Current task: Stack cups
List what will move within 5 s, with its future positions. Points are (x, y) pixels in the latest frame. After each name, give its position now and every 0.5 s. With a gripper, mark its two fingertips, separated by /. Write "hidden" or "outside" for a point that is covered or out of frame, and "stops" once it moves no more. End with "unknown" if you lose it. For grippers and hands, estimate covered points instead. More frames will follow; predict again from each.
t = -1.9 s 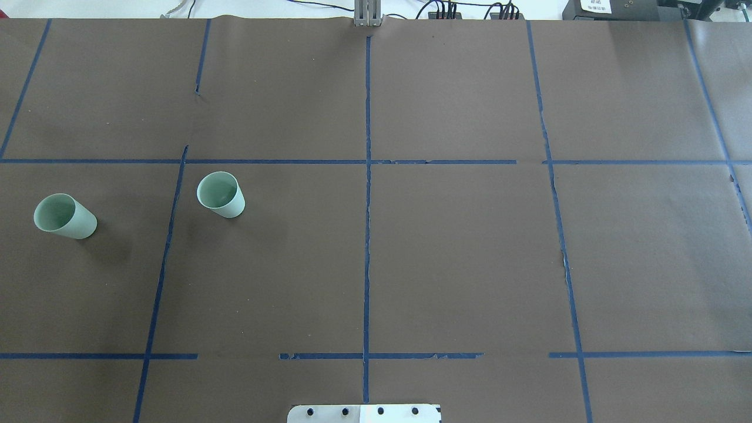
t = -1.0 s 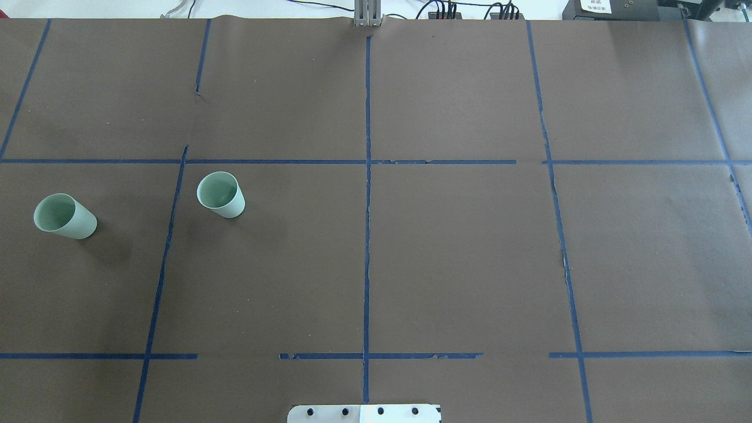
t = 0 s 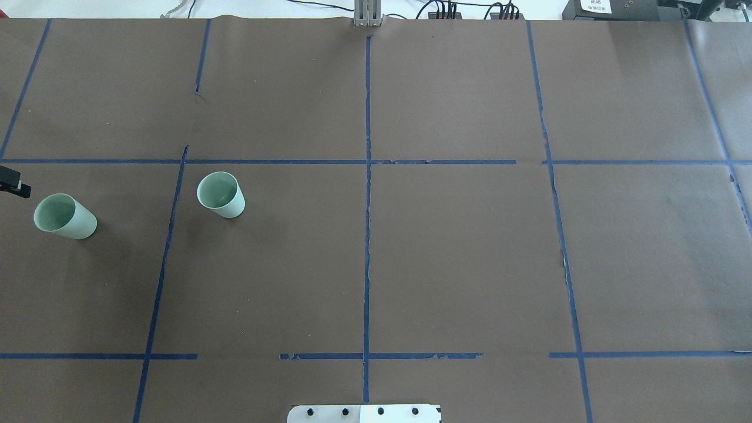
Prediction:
pale green cup: (65, 216) (65, 216) (65, 216) (65, 216) (79, 193) (131, 164) (181, 158) (205, 172) (205, 174) (206, 175) (211, 182)
robot's left gripper: outside/(28, 194) (5, 211)/(48, 206) (18, 218)/(58, 215) (40, 220)/(53, 219) (55, 204)/(57, 204) (108, 165)/(109, 164) (168, 169)/(169, 168) (184, 184)/(186, 183) (185, 186)/(187, 185) (185, 187)/(186, 186) (180, 189)/(194, 182)

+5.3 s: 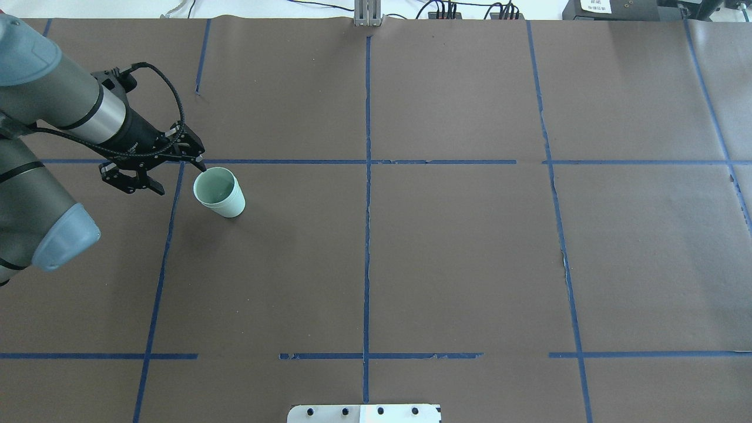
robot's left gripper: (166, 189)/(200, 170) (55, 151)/(103, 138) outside outside outside outside outside outside outside stops

